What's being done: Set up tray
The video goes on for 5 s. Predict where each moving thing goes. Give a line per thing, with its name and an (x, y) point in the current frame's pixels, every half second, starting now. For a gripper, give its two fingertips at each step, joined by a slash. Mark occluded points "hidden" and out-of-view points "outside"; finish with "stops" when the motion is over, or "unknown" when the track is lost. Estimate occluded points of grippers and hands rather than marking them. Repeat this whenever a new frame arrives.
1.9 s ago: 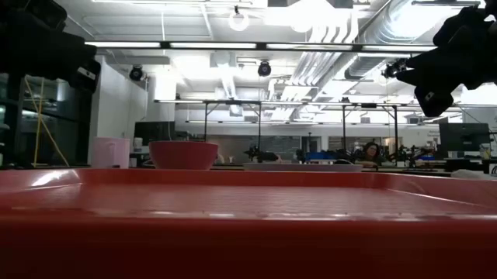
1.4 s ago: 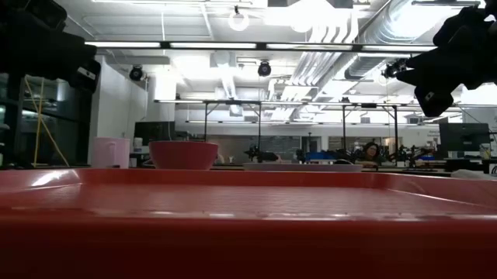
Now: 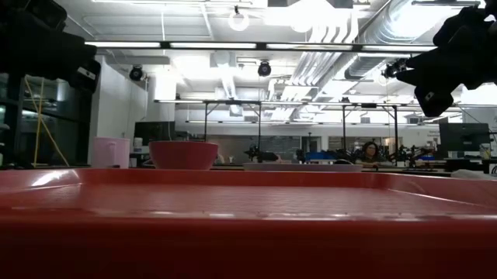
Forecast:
robot's left gripper: (96, 52)/(81, 43) (96, 52)/(81, 43) outside outside outside outside outside (125, 45)/(132, 46) (114, 79)/(121, 80) (120, 95)/(128, 96) (120, 114)/(136, 113)
robot's right gripper: (406, 67)/(400, 75) (401, 69)/(397, 77) (395, 53)/(391, 62) (391, 54)/(388, 63) (389, 56)/(386, 64) (388, 57)/(386, 65) (387, 58)/(385, 66) stops

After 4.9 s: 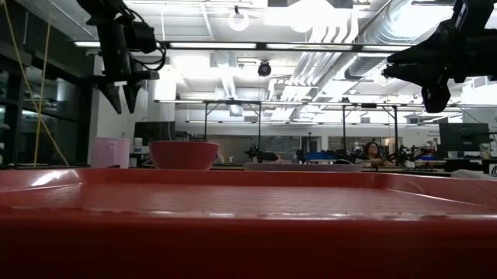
pink mug: (111, 154) (111, 154) (111, 154) (111, 154) (112, 154) (109, 154) (108, 148) (103, 125) (98, 109) stops
robot's left gripper: (119, 114)/(133, 113) (120, 131)/(143, 130) (121, 142)/(143, 144) (123, 147)/(135, 149) (129, 147)/(129, 148) (128, 148)/(129, 148) (126, 139)/(126, 139) (116, 110)/(116, 110) (114, 91)/(114, 91) (122, 78)/(122, 78) (125, 92)/(125, 92)
robot's right gripper: (387, 61)/(385, 69) (387, 61)/(385, 69) (386, 62)/(385, 70) (386, 62)/(385, 70) (386, 62)/(385, 70) (386, 62)/(385, 70) (386, 63)/(385, 71) (386, 63)/(385, 71) (385, 65)/(384, 73) (386, 68)/(385, 74) (388, 79)/(386, 85)

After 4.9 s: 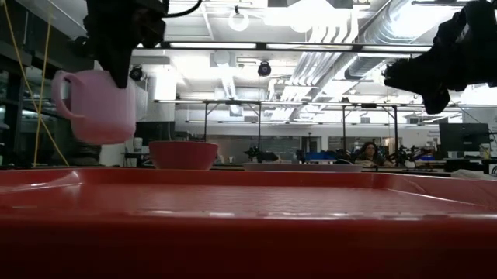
pink mug: (98, 107) (107, 120) (113, 129) (114, 134) (112, 140) (110, 147) (109, 146) (109, 147) (107, 148) (102, 147) (101, 147)
robot's left gripper: (124, 90)/(124, 89) (135, 102)/(136, 101) (142, 112)/(142, 111) (144, 114)/(144, 114) (140, 115)/(141, 114) (140, 128)/(141, 128) (140, 127)/(141, 127) (135, 128)/(139, 127) (132, 127)/(137, 126) (125, 126)/(129, 125) (124, 126)/(129, 125)
robot's right gripper: (388, 75)/(386, 82) (388, 82)/(386, 88) (387, 88)/(386, 93) (387, 90)/(386, 95) stops

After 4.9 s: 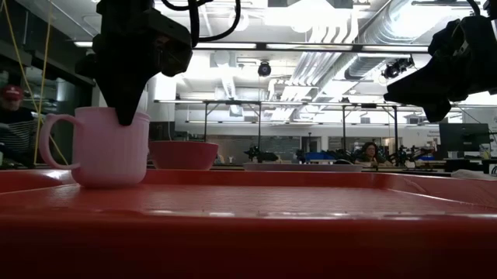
robot's left gripper: (124, 126)/(129, 125) (125, 126)/(130, 125) (133, 110)/(139, 110) (159, 73)/(164, 72) (178, 66)/(182, 66) (179, 78)/(183, 79) (179, 87)/(183, 88) (185, 96)/(189, 96) (192, 98)/(196, 97) (208, 93)/(211, 91) (219, 95)/(222, 92)

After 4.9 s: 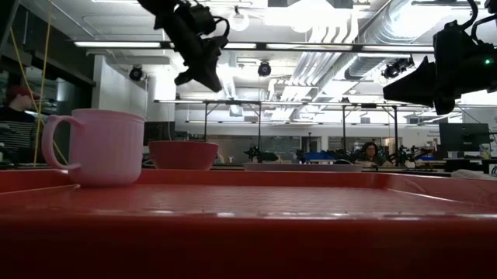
robot's left gripper: (217, 92)/(220, 90) (223, 106)/(225, 103) (230, 72)/(232, 68) (205, 48)/(207, 43) (187, 55)/(188, 49) (179, 74)/(181, 68) (173, 77)/(174, 71) (161, 88)/(161, 82) (158, 88)/(157, 81) (154, 64)/(153, 57) (133, 58)/(130, 50)
robot's right gripper: (383, 92)/(384, 95) (383, 93)/(385, 96) (384, 93)/(386, 96) (383, 94)/(385, 97) (377, 98)/(379, 102) (374, 101)/(376, 104) (373, 97)/(375, 101) (371, 85)/(372, 89) (371, 80)/(373, 83) (360, 91)/(362, 93) (358, 111)/(361, 114)

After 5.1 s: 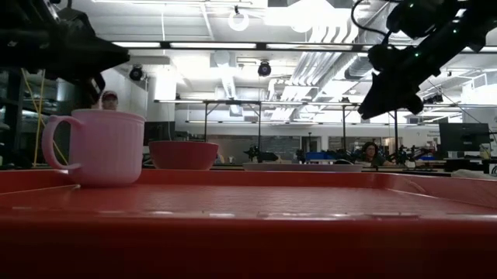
pale lavender plate: (303, 168) (303, 168) (303, 168) (303, 168) (303, 168) (303, 168) (303, 168) (305, 164) (314, 155) (310, 131) (306, 115)
robot's left gripper: (129, 58)/(126, 51) (123, 67)/(120, 60) (122, 71)/(119, 64) (121, 73)/(118, 66) (121, 72)/(119, 65) (121, 73)/(118, 66) (121, 74)/(118, 67) (119, 74)/(116, 67) (118, 73)/(114, 66) (116, 72)/(112, 65) (109, 70)/(105, 63)
robot's right gripper: (357, 115)/(361, 118) (354, 117)/(360, 121) (342, 133)/(354, 137) (351, 157)/(364, 159) (346, 163)/(358, 165) (346, 172)/(357, 173) (348, 174)/(352, 175) (347, 173)/(347, 173) (346, 143)/(346, 143) (339, 120)/(339, 120) (344, 113)/(344, 113)

